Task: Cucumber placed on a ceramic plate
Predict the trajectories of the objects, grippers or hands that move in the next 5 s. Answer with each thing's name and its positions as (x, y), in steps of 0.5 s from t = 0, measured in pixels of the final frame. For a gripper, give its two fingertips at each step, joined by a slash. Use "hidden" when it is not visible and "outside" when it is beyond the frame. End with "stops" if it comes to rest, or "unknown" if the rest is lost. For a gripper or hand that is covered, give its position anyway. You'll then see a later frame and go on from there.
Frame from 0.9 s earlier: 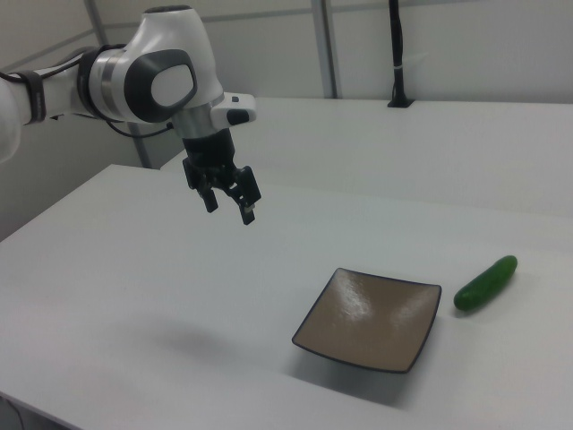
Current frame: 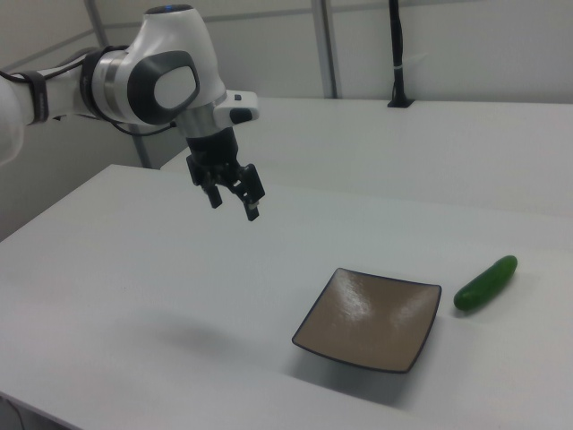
green cucumber: (486, 284) (486, 284) (486, 284) (486, 284) (486, 284) (486, 282) (488, 277) (463, 278) (433, 280) (403, 283) (394, 296)
gripper: (253, 219)/(219, 208) (314, 199)/(282, 186) (403, 220)/(372, 201) (459, 256)/(429, 234) (490, 287)/(459, 263) (492, 303)/(462, 281) (489, 297)/(474, 286) (495, 252)/(481, 242) (447, 235)/(433, 225) (400, 298)/(388, 286) (404, 301)/(380, 277)

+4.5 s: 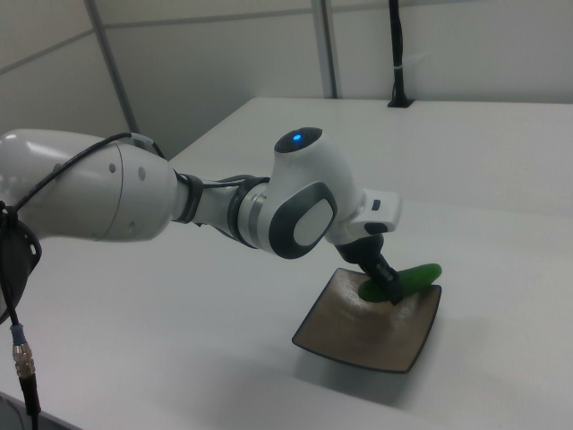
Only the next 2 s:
green cucumber: (400, 283) (393, 297) (387, 310) (381, 321) (381, 321)
gripper: (399, 300)/(387, 288) (404, 300)/(380, 275) (363, 276)/(334, 258) (284, 252)/(250, 244) (244, 228)/(210, 215)

